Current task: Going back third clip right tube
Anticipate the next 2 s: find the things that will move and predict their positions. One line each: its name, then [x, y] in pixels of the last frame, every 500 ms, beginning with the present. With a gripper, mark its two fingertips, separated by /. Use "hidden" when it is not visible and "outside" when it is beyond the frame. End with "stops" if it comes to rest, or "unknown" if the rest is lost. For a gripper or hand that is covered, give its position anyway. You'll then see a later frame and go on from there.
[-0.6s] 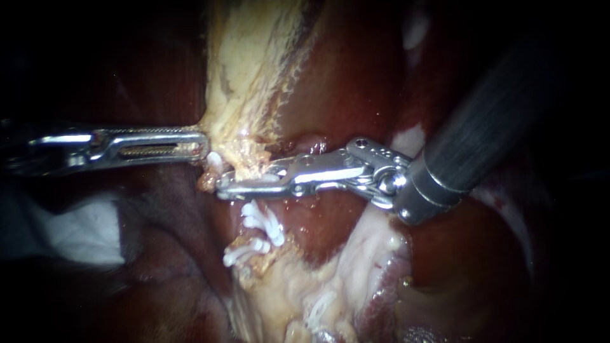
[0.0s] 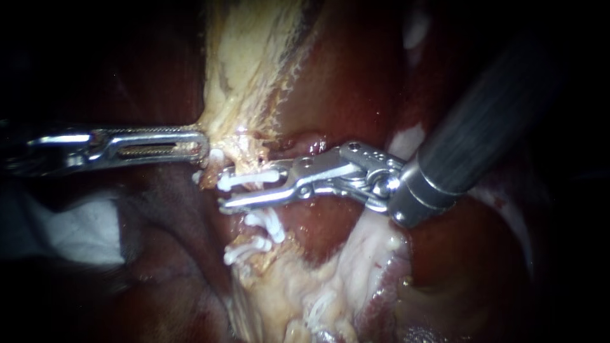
pale yellow gallbladder: [252, 71] [251, 72] [251, 72] [253, 72] [266, 74]
white surgical clip: [249, 179] [251, 170] [249, 171] [253, 169] [275, 173]
white surgical clip: [209, 165] [209, 169] [208, 170] [212, 169] [238, 172]
white surgical clip: [263, 212] [263, 209] [261, 209] [265, 208] [281, 211]
white surgical clip: [266, 224] [266, 221] [265, 221] [268, 220] [282, 224]
pair of white surgical clips: [247, 250] [249, 249] [249, 249] [251, 248] [261, 250]
left gripper: [208, 138]/[208, 150] [207, 141]/[207, 152] [206, 141]/[206, 152] [210, 140]/[210, 152] [237, 146]/[237, 157]
right gripper: [220, 175]/[220, 205] [242, 152]/[248, 192] [311, 166]/[317, 218] [366, 154]/[375, 211] [370, 167]/[379, 226]

